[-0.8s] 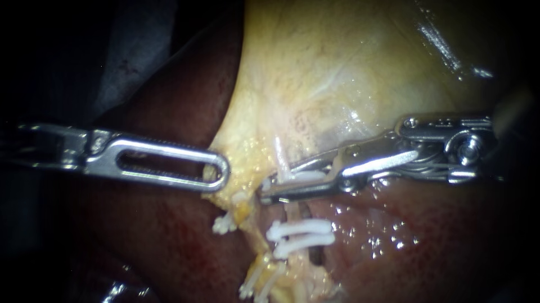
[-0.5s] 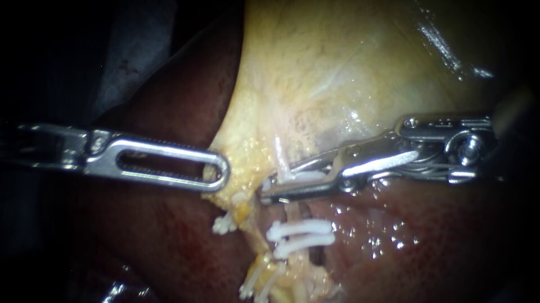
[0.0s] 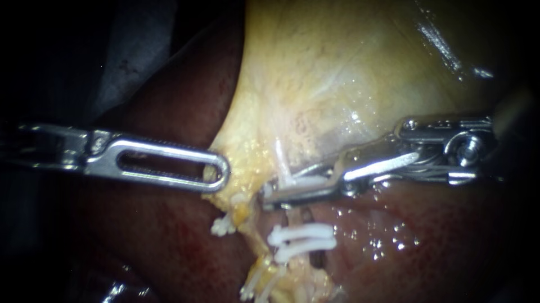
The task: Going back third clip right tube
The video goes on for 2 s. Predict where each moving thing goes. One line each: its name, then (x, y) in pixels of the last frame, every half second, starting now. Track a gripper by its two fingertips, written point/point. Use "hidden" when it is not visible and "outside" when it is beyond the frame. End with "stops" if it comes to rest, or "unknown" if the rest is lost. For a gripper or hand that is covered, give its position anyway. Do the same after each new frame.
right gripper: (265, 189)/(264, 206) (266, 181)/(279, 220) (289, 174)/(305, 219) (336, 148)/(351, 194) (369, 133)/(385, 182)

